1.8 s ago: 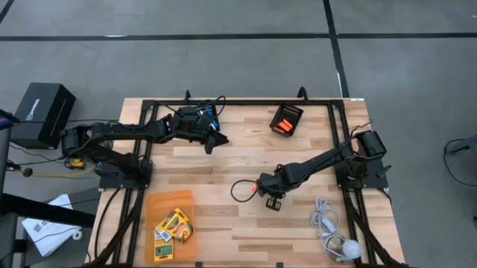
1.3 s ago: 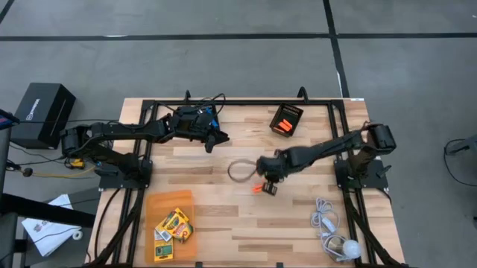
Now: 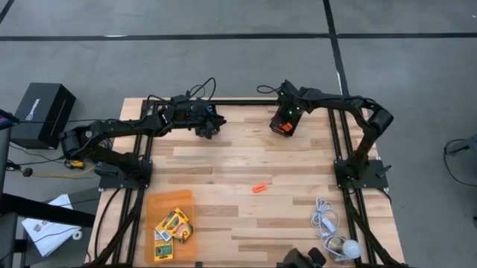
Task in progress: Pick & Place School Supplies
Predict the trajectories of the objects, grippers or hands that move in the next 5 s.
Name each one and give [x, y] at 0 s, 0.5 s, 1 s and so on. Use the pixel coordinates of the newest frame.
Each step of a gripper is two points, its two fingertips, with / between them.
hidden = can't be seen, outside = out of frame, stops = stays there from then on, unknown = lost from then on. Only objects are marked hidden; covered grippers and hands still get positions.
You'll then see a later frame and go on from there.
robot's left gripper: [224, 118]/[226, 121] [233, 133]/[234, 137] [243, 146]/[243, 147] [251, 170]/[251, 173] [255, 178]/[255, 178] [257, 187]/[257, 187] [262, 183]/[262, 183] [262, 186]/[262, 186] [259, 186]/[259, 186] stops
robot's right gripper: [279, 122]/[285, 119] [278, 93]/[285, 90] [284, 100]/[286, 96] [277, 97]/[278, 93] [278, 99]/[278, 95] [277, 99]/[277, 96] [270, 106]/[270, 102] [268, 108]/[268, 104] stops

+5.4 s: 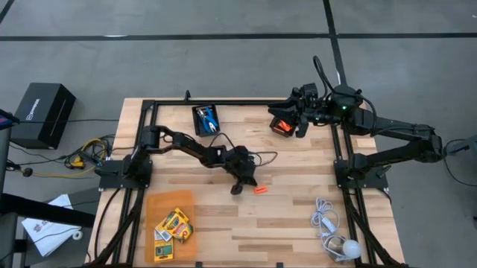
robot's left gripper: [256, 184]/[256, 184] [261, 166]/[261, 166] [270, 172]/[270, 173] [270, 178]/[270, 178] [270, 179]/[270, 180] [268, 177]/[268, 177] [269, 169]/[269, 170] [269, 165]/[269, 165] [270, 167]/[270, 167] [272, 165]/[272, 165] [270, 179]/[270, 179]

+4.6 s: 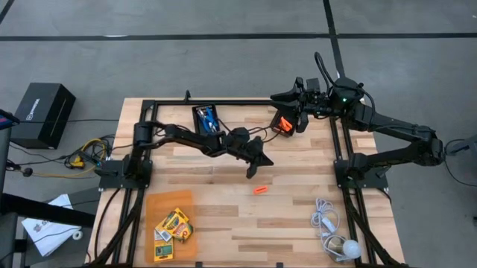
robot's left gripper: [273, 164]/[273, 164] [267, 182]/[267, 182] [261, 188]/[261, 189] [261, 187]/[261, 187] [259, 189]/[259, 189] stops

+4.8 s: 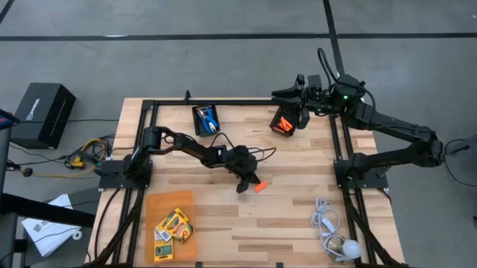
robot's left gripper: [255, 186]/[255, 186] [259, 184]/[259, 184] [261, 189]/[261, 189] [259, 186]/[259, 186] [257, 179]/[257, 179] [259, 188]/[258, 188] [259, 186]/[259, 186] [259, 191]/[259, 191] [255, 189]/[255, 189] [254, 184]/[254, 184] [255, 172]/[255, 172]

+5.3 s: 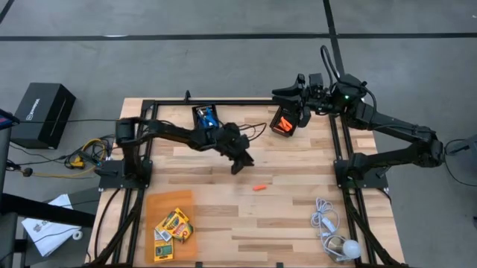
small orange eraser: [259, 188] [259, 188] [259, 188] [259, 188] [259, 188] [259, 188] [261, 185] [262, 182] [266, 127] [277, 109] [289, 109]
robot's left gripper: [254, 160]/[254, 164] [252, 170]/[253, 177] [259, 180]/[260, 187] [256, 182]/[258, 189] [254, 186]/[255, 193] [256, 186]/[257, 193] [257, 187]/[259, 191] [261, 182]/[262, 183] [267, 132]/[268, 133] [275, 113]/[275, 114] [288, 111]/[288, 111]
robot's right gripper: [272, 97]/[272, 92] [273, 93]/[273, 88] [273, 93]/[273, 89] [273, 94]/[273, 89] [273, 95]/[273, 91] [273, 95]/[273, 91] [273, 95]/[273, 91] [273, 93]/[273, 89] [280, 85]/[279, 80] [280, 86]/[279, 81] [279, 91]/[278, 86]

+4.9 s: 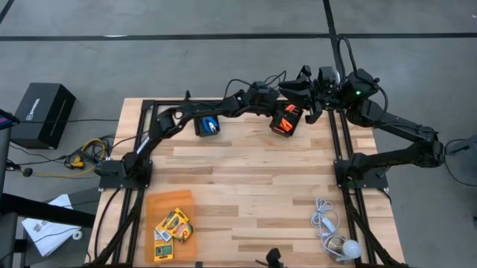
robot's left gripper: [287, 111]/[288, 112] [287, 110]/[288, 111] [287, 107]/[291, 110] [298, 116]/[300, 119] [262, 72]/[262, 79] [189, 70]/[187, 77] [166, 105]/[164, 112] [168, 130]/[166, 135] [181, 136]/[180, 141] [183, 137]/[182, 142] [185, 136]/[185, 140]
robot's right gripper: [279, 89]/[278, 84] [278, 92]/[277, 87] [278, 91]/[277, 86] [278, 92]/[278, 86] [318, 91]/[316, 84] [331, 96]/[328, 92] [355, 124]/[352, 118] [353, 135]/[352, 130] [322, 137]/[322, 133] [301, 144]/[301, 141] [297, 151]/[297, 148]

